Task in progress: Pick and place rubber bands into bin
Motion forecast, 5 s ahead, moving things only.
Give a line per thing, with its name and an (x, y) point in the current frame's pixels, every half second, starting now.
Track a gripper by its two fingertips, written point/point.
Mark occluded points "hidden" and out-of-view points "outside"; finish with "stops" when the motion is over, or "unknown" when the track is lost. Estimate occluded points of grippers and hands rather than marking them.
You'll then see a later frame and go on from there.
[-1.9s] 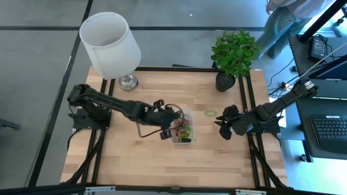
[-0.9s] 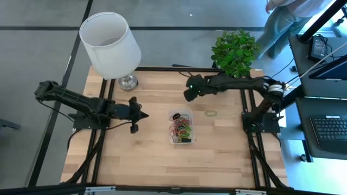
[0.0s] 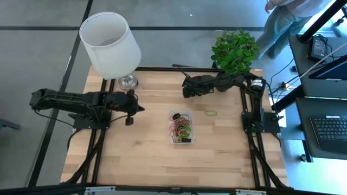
tan rubber band: (203, 90) hidden hidden hidden hidden hidden hidden hidden hidden hidden (177, 125)
robot's left gripper: (145, 110)/(145, 110) (145, 107)/(145, 107) (143, 107)/(143, 107) (142, 111)/(142, 111) (137, 111)/(137, 111) stops
robot's right gripper: (196, 95)/(201, 94) (195, 98)/(195, 98) (189, 92)/(189, 91) (179, 94)/(179, 94) (186, 107)/(186, 107) (186, 111)/(186, 111) (183, 120)/(183, 120) (179, 119)/(179, 119) (178, 121)/(180, 117) (189, 116)/(192, 111) (211, 113)/(215, 109)

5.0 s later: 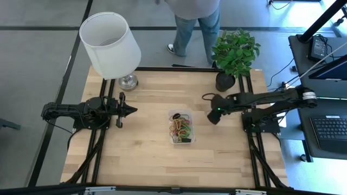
green rubber band: (210, 113) (210, 113) (211, 113) (203, 113) (194, 114) hidden hidden (183, 133) stops
robot's right gripper: (211, 113)/(215, 109) (214, 113)/(217, 110) (215, 113)/(216, 113) (209, 107)/(209, 107) (192, 121)/(192, 121) (183, 133)/(183, 133) (184, 134)/(183, 130) (183, 129)/(182, 124) (195, 123)/(195, 120) (206, 121)/(206, 121) (213, 117)/(213, 117)

